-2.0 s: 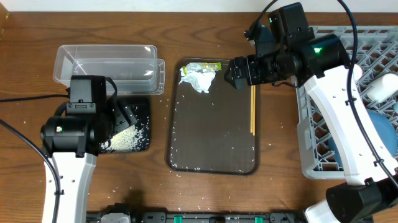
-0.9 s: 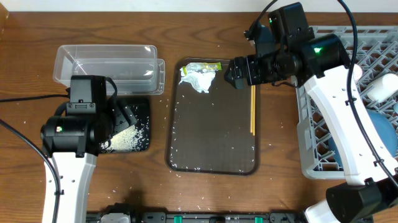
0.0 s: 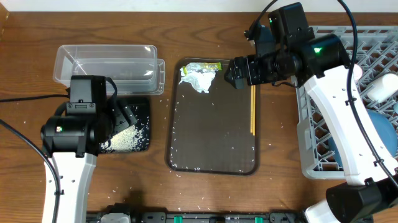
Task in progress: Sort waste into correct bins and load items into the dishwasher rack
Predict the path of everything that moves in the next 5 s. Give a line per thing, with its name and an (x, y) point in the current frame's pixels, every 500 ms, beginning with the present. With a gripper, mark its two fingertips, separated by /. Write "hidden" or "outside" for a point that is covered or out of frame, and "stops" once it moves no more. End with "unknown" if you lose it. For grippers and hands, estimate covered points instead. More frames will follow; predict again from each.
left gripper: (126, 107)/(134, 122) (126, 107)/(134, 122) (126, 107)/(134, 122) (126, 107)/(134, 122) (126, 107)/(134, 122) (127, 106)/(136, 121) (133, 102)/(143, 119) (169, 88)/(174, 105) (199, 57)/(199, 76) (210, 47)/(210, 67) (217, 65)/(212, 82)

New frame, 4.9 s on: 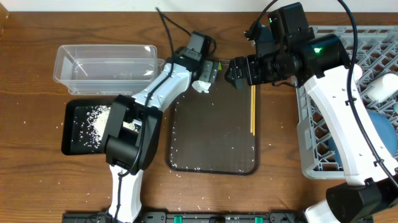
crumpled white napkin: (198, 79) (198, 79) (199, 80) (200, 80) (200, 81) (199, 81) (199, 81) (198, 81) (200, 82) (196, 61) (174, 35)
yellow-green snack wrapper: (201, 68) (201, 68) (201, 68) hidden hidden hidden hidden (214, 62) stops
left gripper: (216, 64)/(212, 81) (218, 68)/(210, 84) (216, 67)/(208, 82) (214, 67)/(208, 80) (212, 65)/(208, 78) (210, 60)/(207, 74) (207, 55)/(206, 71) (209, 59)/(207, 75) (212, 73)/(210, 87) (201, 58)/(200, 70) (185, 29)/(185, 40)

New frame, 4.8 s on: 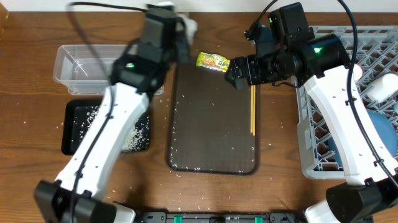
crumpled white napkin: (186, 28) (155, 45) (124, 61) (105, 71) stops
left gripper: (186, 30)/(186, 40) (183, 28)/(183, 42) (179, 26)/(180, 43) (183, 29)/(184, 49) (197, 41)/(197, 59) (211, 53)/(210, 69) (212, 58)/(210, 75) (212, 60)/(209, 76) stops

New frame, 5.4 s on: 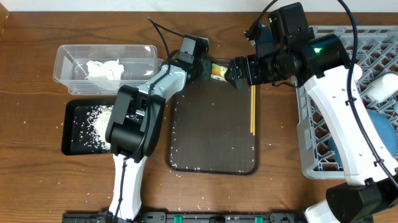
left gripper: (211, 63)/(208, 79) (207, 50)/(205, 67) (209, 52)/(209, 70) (208, 56)/(212, 71) (211, 58)/(215, 71) (218, 60)/(219, 72) (216, 61)/(216, 71) (219, 61)/(216, 73) (219, 63)/(216, 73) (218, 64)/(216, 70) (210, 58)/(209, 64)

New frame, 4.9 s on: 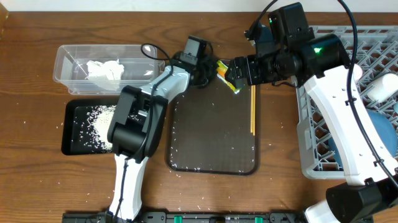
yellow-green snack wrapper: (229, 77) (195, 44) (141, 50) (134, 80) stops
left gripper: (218, 64)/(216, 70) (178, 33)/(178, 39) (123, 42)/(123, 48) (108, 41)/(99, 75) (60, 52)/(61, 92) (15, 74)/(27, 114) (12, 76)/(25, 115) stops
right gripper: (226, 77)/(239, 87) (226, 77)/(239, 87) (226, 77)/(239, 87) (226, 77)/(239, 87) (226, 77)/(239, 87) (226, 77)/(239, 87) (219, 85)/(237, 90) (218, 101)/(243, 98) (234, 96)/(252, 96) (235, 95)/(251, 95) (236, 96)/(249, 96)

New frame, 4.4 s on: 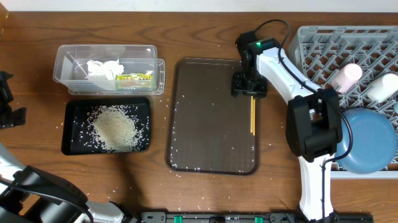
wooden chopstick: (252, 100) (249, 100) (245, 100) (240, 102) (260, 86) (302, 65) (318, 64) hidden hidden hidden hidden
right gripper: (234, 95)/(251, 95) (236, 96)/(249, 96) (238, 97)/(247, 97) (237, 100)/(243, 100) (256, 83)/(263, 83) (299, 63)/(305, 63) (310, 65)/(318, 65) (282, 66)/(305, 68) (252, 73)/(275, 73) (236, 85)/(255, 84) (235, 93)/(251, 92)

